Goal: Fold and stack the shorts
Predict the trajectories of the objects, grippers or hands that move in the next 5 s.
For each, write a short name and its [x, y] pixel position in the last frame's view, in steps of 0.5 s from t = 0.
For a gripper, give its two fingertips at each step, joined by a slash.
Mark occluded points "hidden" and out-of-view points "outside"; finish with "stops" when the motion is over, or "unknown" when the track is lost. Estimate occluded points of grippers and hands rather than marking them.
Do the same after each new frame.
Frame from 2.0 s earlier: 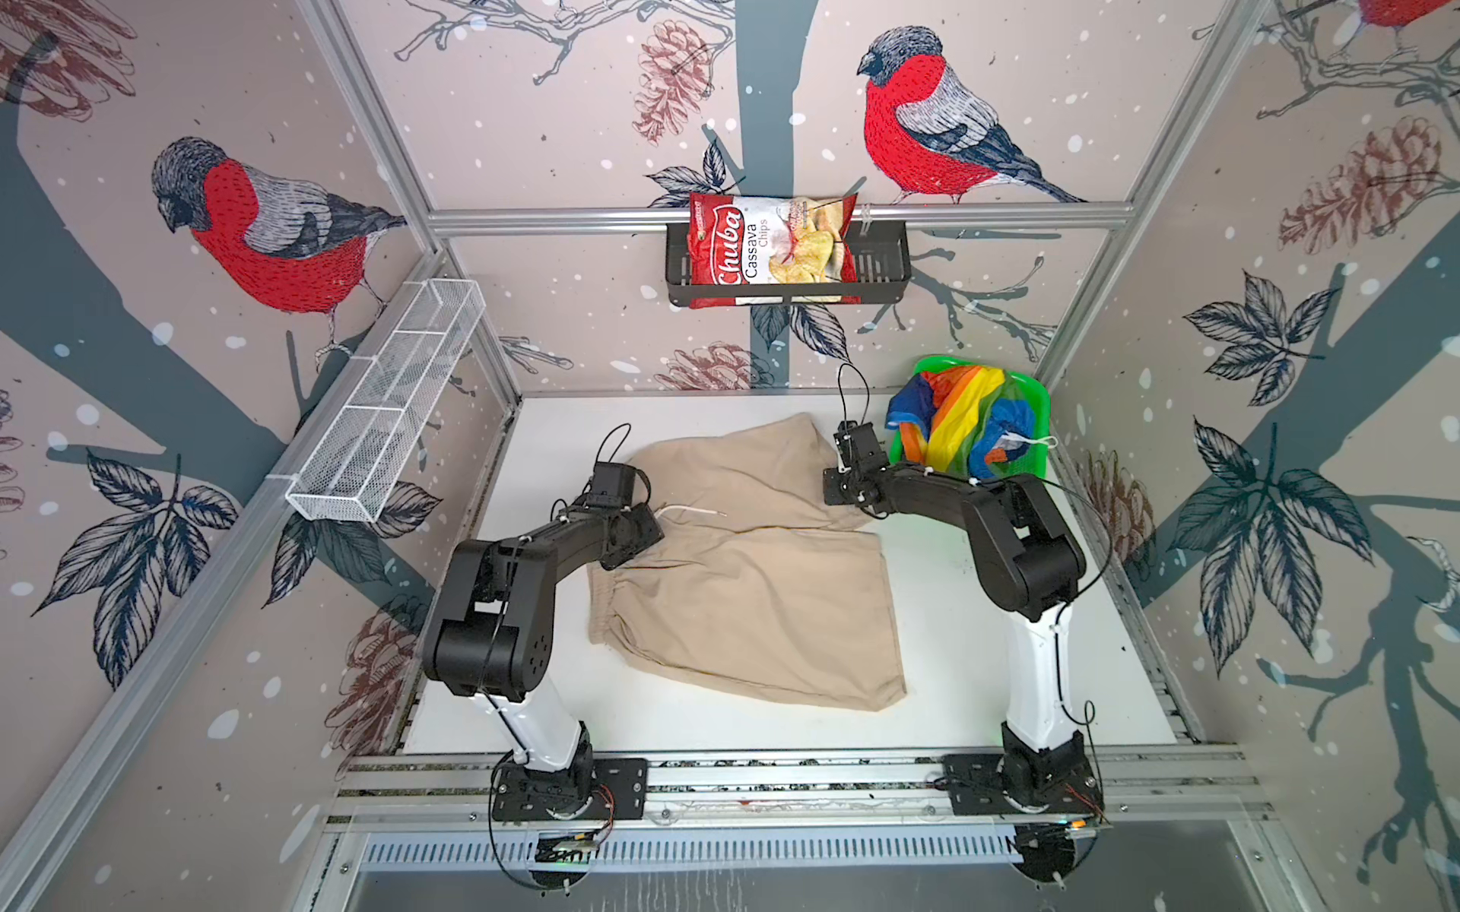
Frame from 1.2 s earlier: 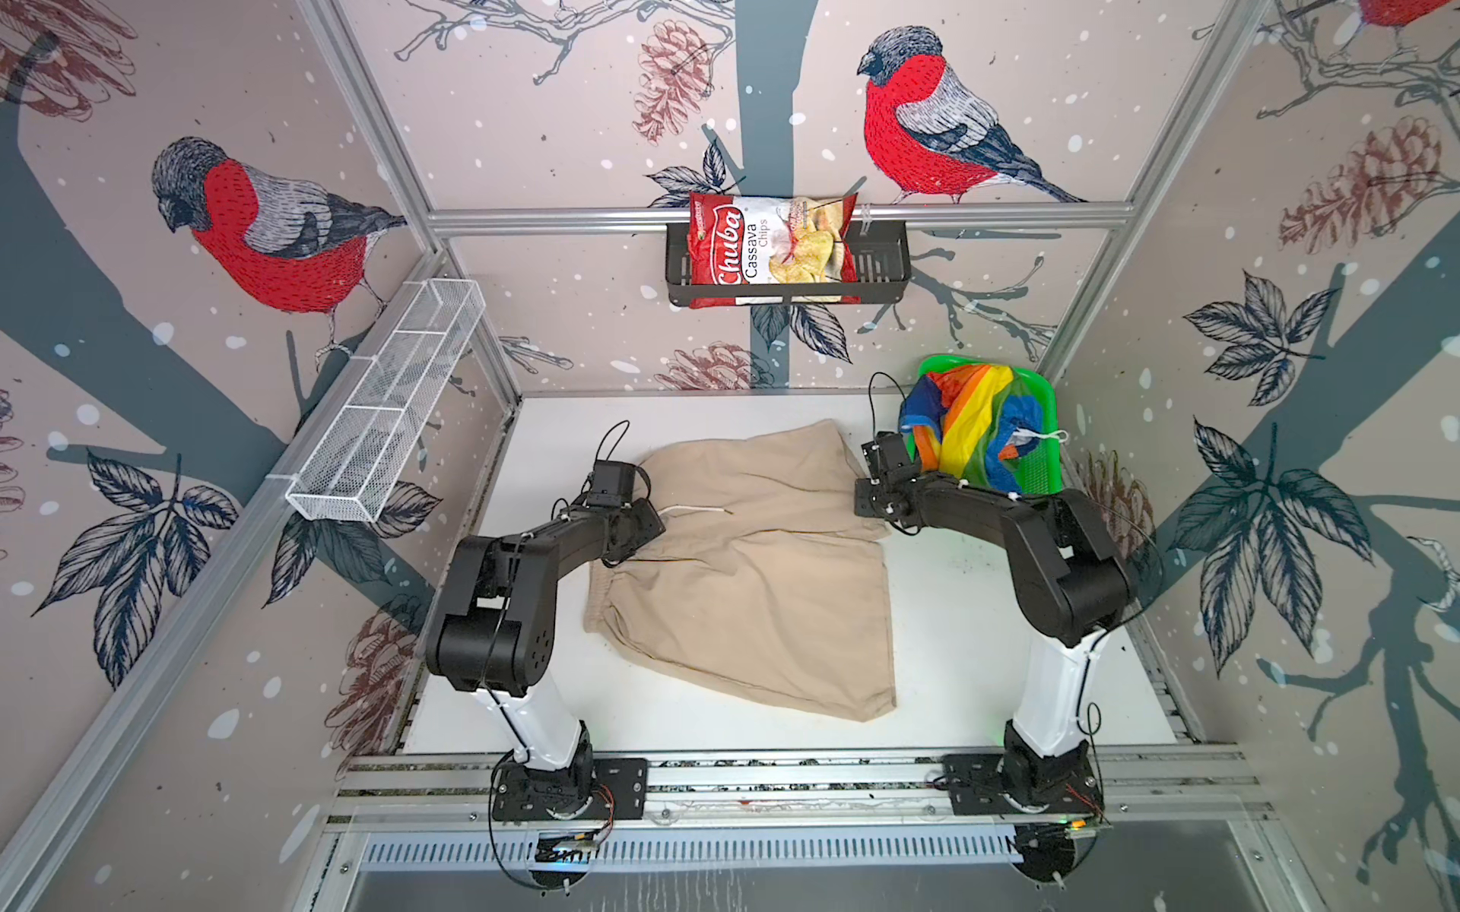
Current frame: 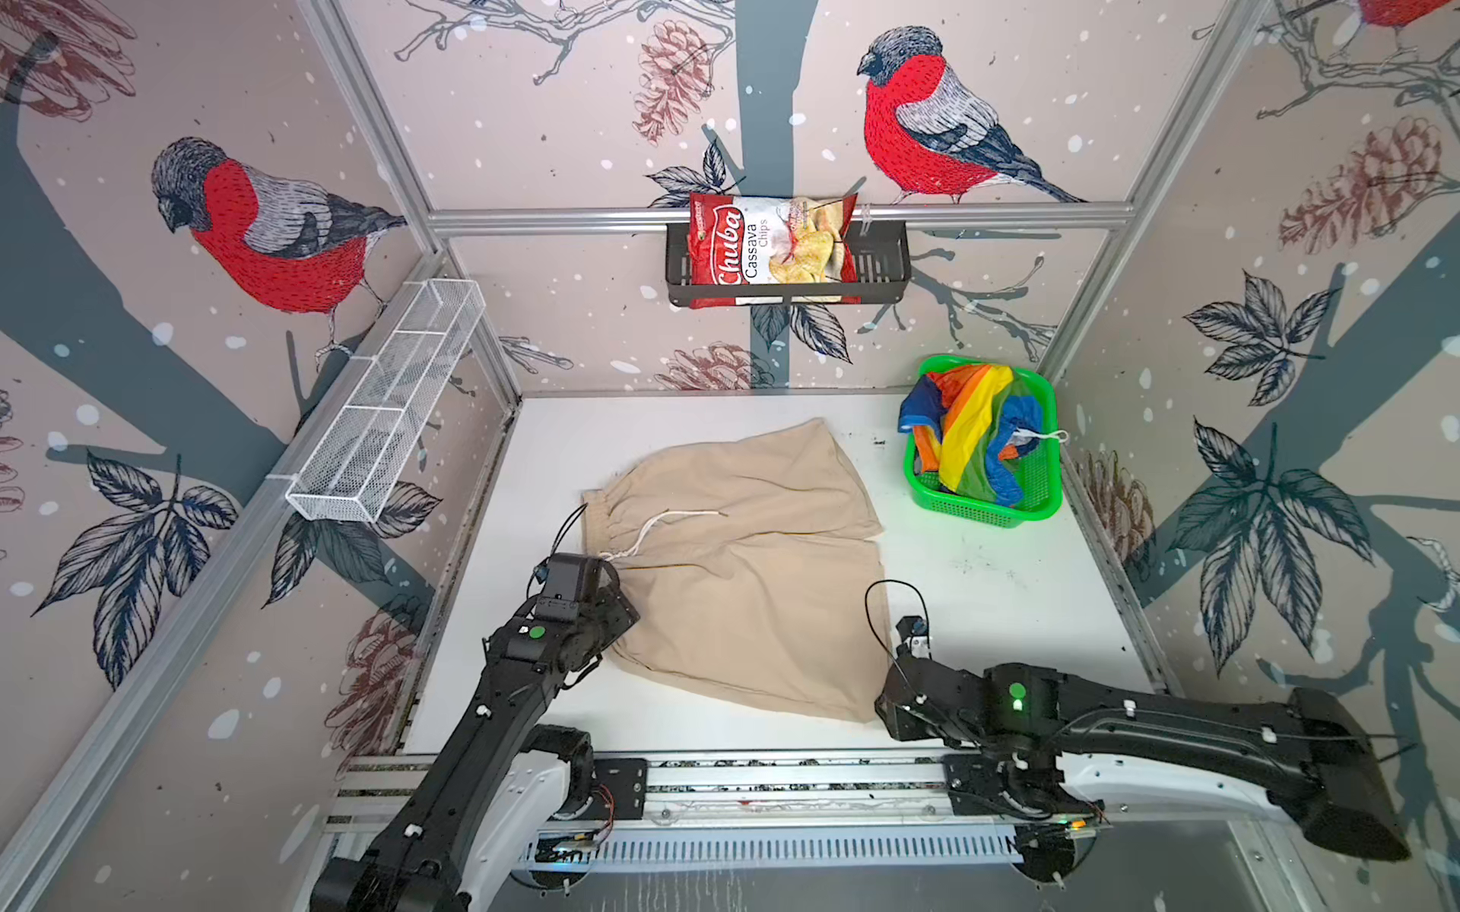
beige shorts: [746, 570] [746, 570] [748, 555] [751, 530] [755, 507] [754, 492] [744, 491] [732, 497] stops
robot's left gripper: [594, 634]/[628, 605] [603, 651]/[632, 624] [615, 652]/[627, 642] [614, 585]/[615, 584] [613, 515]/[614, 515] [614, 459]/[615, 459] [616, 461]/[617, 461] [610, 496]/[612, 495] [611, 505]/[612, 505] [588, 481]/[624, 453] [590, 503]/[612, 485]
robot's right gripper: [876, 706]/[900, 705] [873, 703]/[896, 704] [876, 697]/[877, 697] [892, 628]/[893, 629] [915, 488]/[916, 488] [892, 428]/[893, 428] [856, 419]/[857, 419] [822, 427]/[822, 427] [810, 401]/[811, 401] [801, 404]/[827, 407] [817, 448]/[835, 449]

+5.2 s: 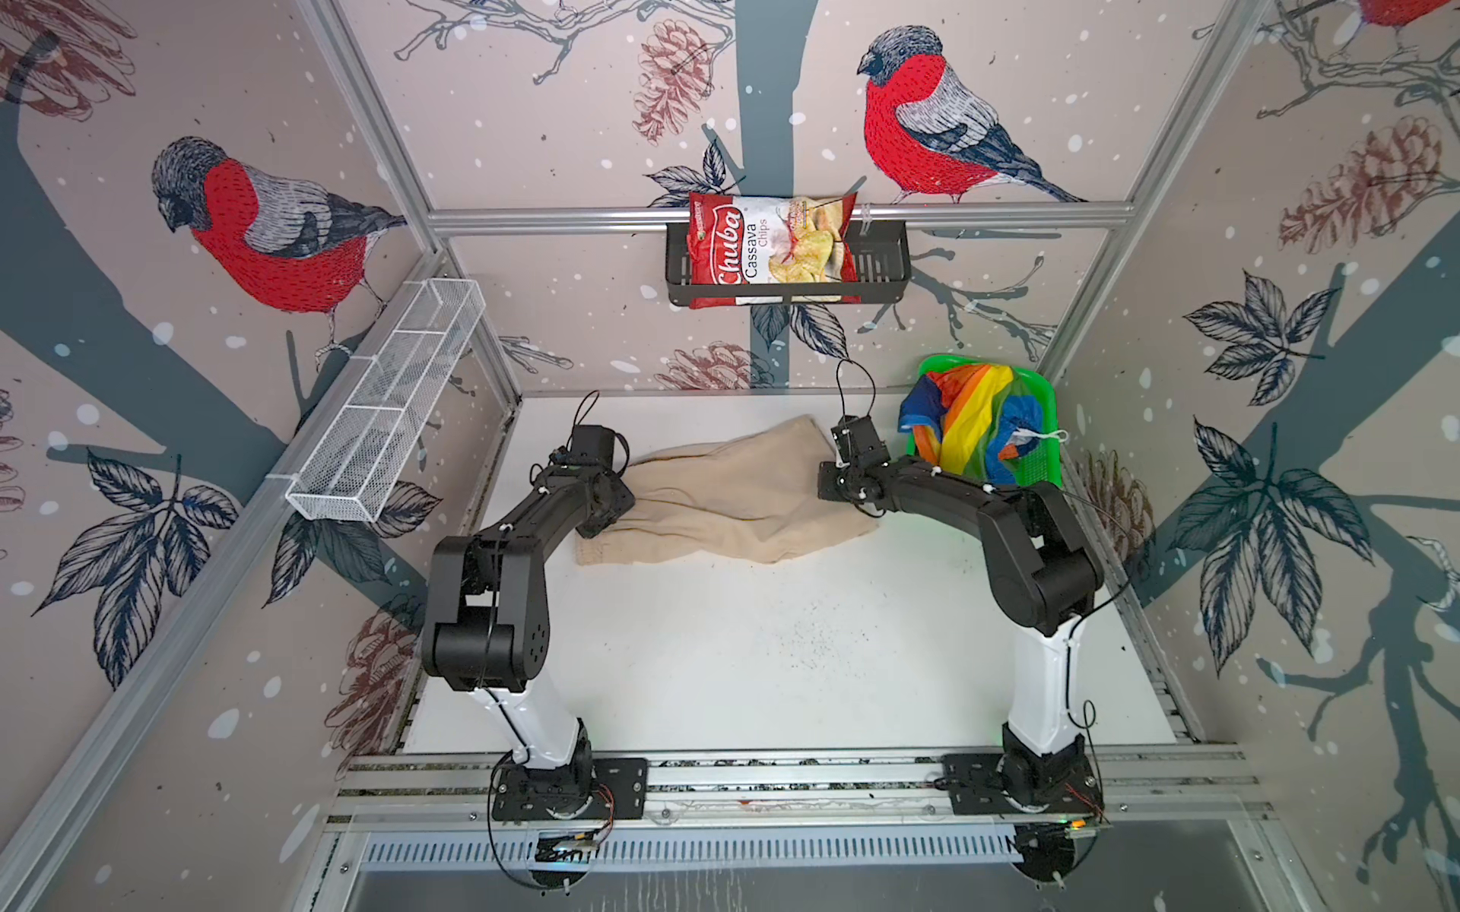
beige shorts: [732, 497] [763, 523] [778, 536] [778, 536] [778, 536] [778, 536] [778, 536] [776, 536] [778, 536] [774, 536] [757, 536]
robot's left gripper: [597, 519]/[618, 503] [615, 563]/[635, 549] [669, 515]/[684, 505] [681, 507]/[688, 502] [671, 514]/[684, 505] [584, 505]/[617, 475] [554, 590]/[591, 546] [591, 603]/[622, 560] [621, 601]/[648, 561] [640, 567]/[641, 566] [622, 523]/[626, 520]
robot's right gripper: [820, 482]/[835, 483] [856, 522]/[873, 525] [832, 482]/[839, 483] [742, 492]/[743, 492] [742, 487]/[743, 487] [695, 540]/[718, 521] [629, 611]/[661, 570] [650, 594]/[654, 589] [657, 599]/[659, 597] [650, 611]/[658, 602] [726, 559]/[727, 559]

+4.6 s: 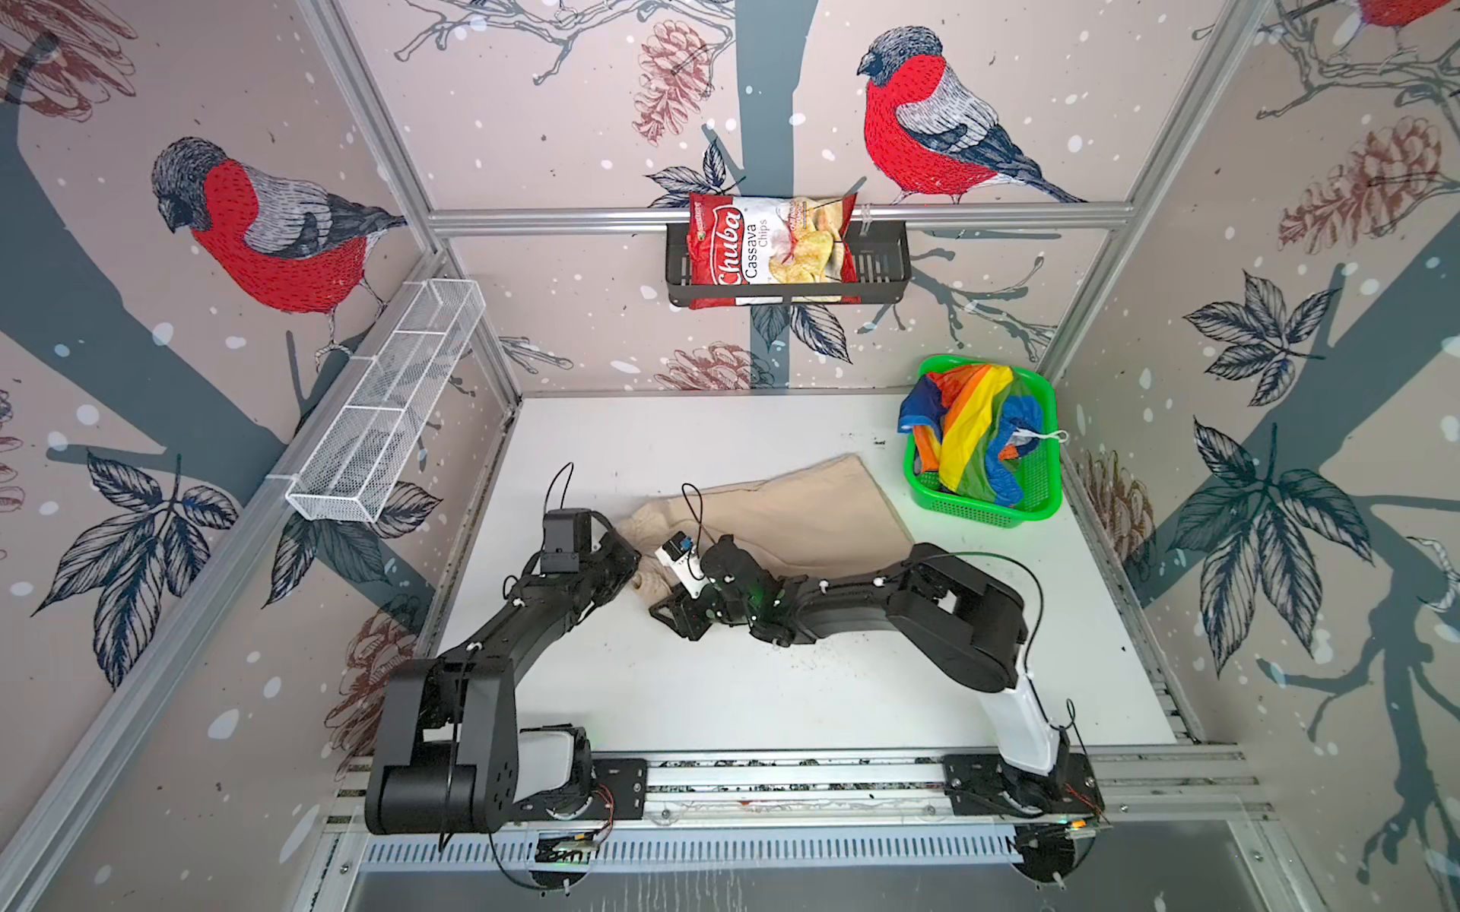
beige shorts: [773, 536] [753, 536] [721, 554] [714, 549] [708, 546] [725, 555] [738, 562] [743, 567] stops
robot's left gripper: [636, 557]/[638, 554] [621, 519]/[624, 516] [613, 483]/[617, 481] [607, 478]/[611, 476] [604, 463]/[608, 461] [652, 461]/[657, 460] [723, 504]/[727, 503] [755, 552]/[788, 544] [801, 518]/[831, 505] [737, 575]/[746, 572] [730, 602]/[736, 599]
robot's right gripper: [649, 612]/[665, 597] [724, 566]/[726, 566] [672, 604]/[673, 603] [747, 591]/[748, 591] [715, 636]/[716, 636] [801, 606]/[802, 606] [823, 639]/[824, 639] [828, 640]/[829, 640] [828, 602]/[829, 602] [772, 540]/[773, 540] [786, 543]/[787, 543]

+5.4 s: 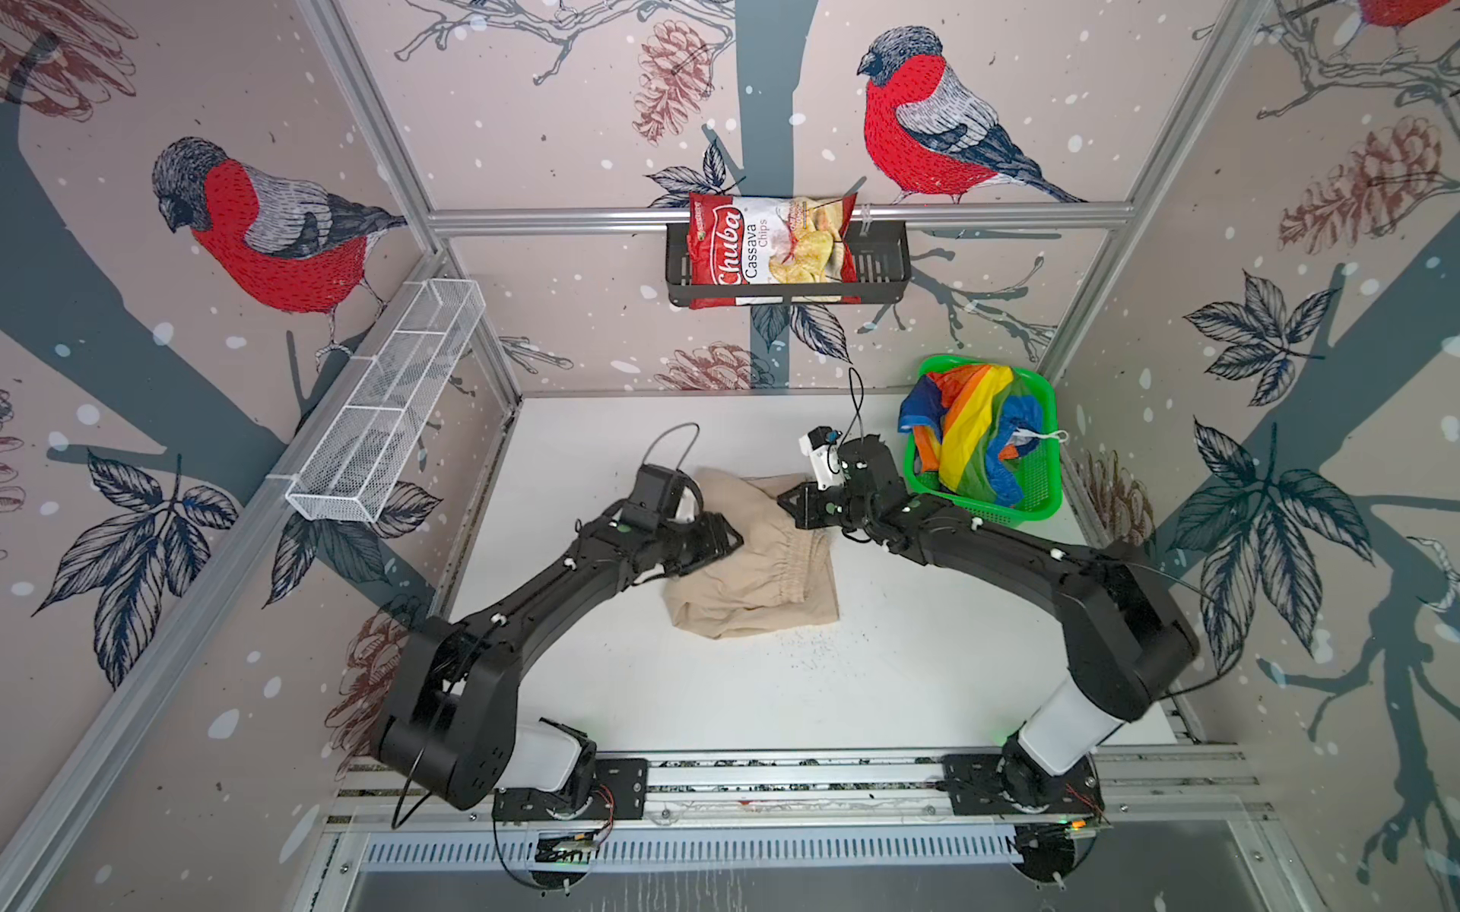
beige shorts: [753, 554] [748, 554] [748, 556] [767, 579] [789, 577] [806, 565] [809, 563] [812, 563] [820, 573] [789, 552] [783, 550]
robot's left gripper: [715, 552]/[741, 540] [652, 513]/[682, 493] [671, 519]/[696, 500] [681, 512]/[699, 497] [661, 541]/[684, 523] [710, 558]/[738, 541] [735, 541]/[742, 537] [734, 547]/[738, 545] [737, 545]/[739, 543] [710, 525]/[718, 520] [682, 552]/[709, 537]
robot's right gripper: [776, 501]/[779, 501] [707, 598]/[723, 587] [662, 627]/[683, 609] [708, 682]/[709, 680] [763, 668]/[783, 648] [769, 612]/[790, 598] [813, 591]/[817, 589] [765, 650]/[776, 643] [769, 678]/[770, 676] [747, 688]/[769, 668] [848, 573]/[877, 569]

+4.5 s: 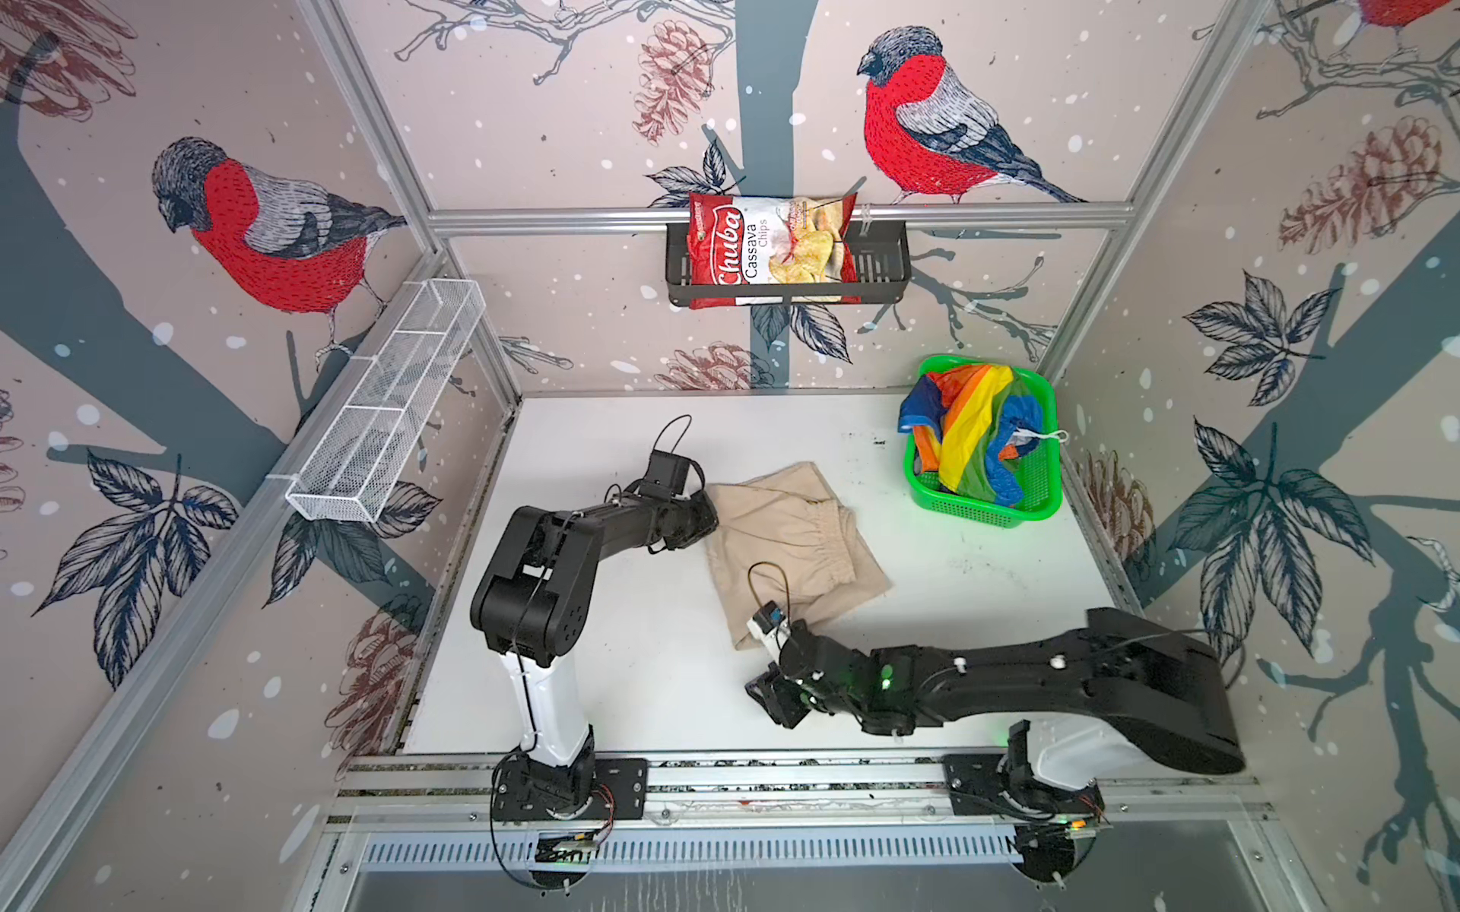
beige shorts: [789, 552] [783, 550] [772, 540] [706, 499] [625, 466] [582, 463] stops
robot's left gripper: [710, 525]/[718, 520] [682, 553]/[709, 537] [723, 553]/[725, 552] [638, 474]/[639, 473] [555, 446]/[556, 446] [501, 433]/[527, 435] [556, 417]/[591, 414] [641, 454]/[678, 450] [612, 438]/[651, 428] stops
robot's right gripper: [747, 688]/[769, 668] [848, 573]/[878, 569] [868, 573]/[895, 572] [875, 584]/[903, 585] [867, 576]/[895, 580] [844, 568]/[868, 572] [875, 513]/[910, 520] [967, 450]/[1026, 476] [997, 449]/[1050, 478] [993, 473]/[1003, 479] [1024, 334]/[1027, 336]

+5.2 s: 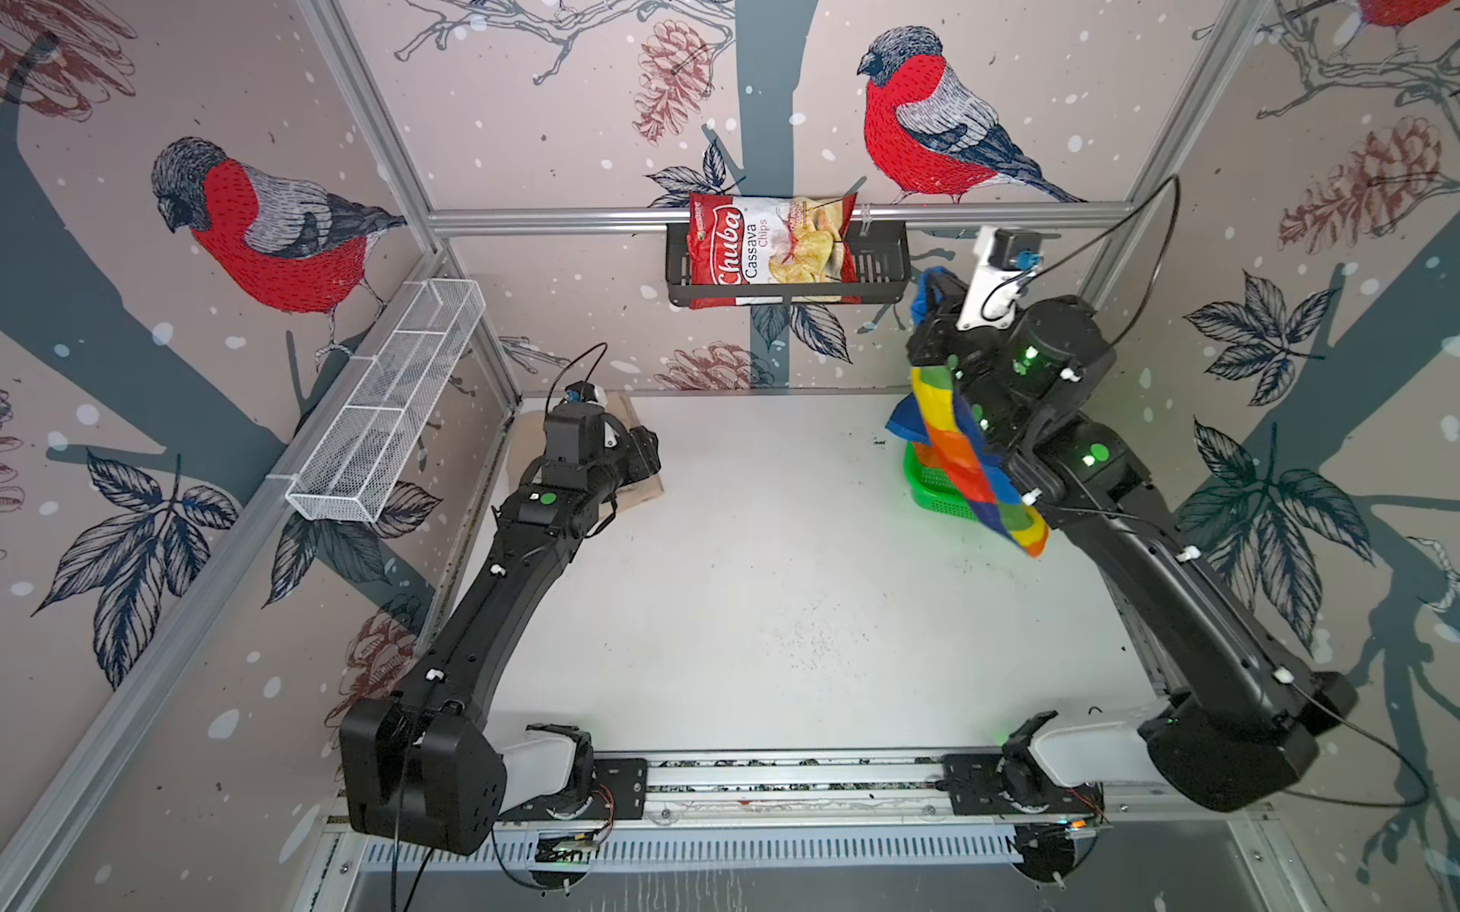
rainbow striped shorts: [963, 431] [848, 562] [844, 572] [844, 572] [845, 570] [842, 556] [829, 548] [827, 565] [836, 579] stops
robot's left gripper: [619, 449]/[654, 437] [587, 447]/[627, 429] [738, 508]/[782, 514] [802, 608]/[844, 631] [812, 613]/[835, 626] [818, 576]/[821, 577] [805, 564]/[808, 565] [792, 562]/[817, 569] [800, 580]/[839, 593] [801, 594]/[843, 623] [800, 576]/[802, 577]
robot's right gripper: [929, 276]/[933, 276] [758, 417]/[808, 393] [970, 464]/[1022, 490] [964, 483]/[1010, 512] [954, 496]/[997, 524] [950, 498]/[992, 526] [929, 490]/[964, 519] [906, 476]/[907, 477] stops

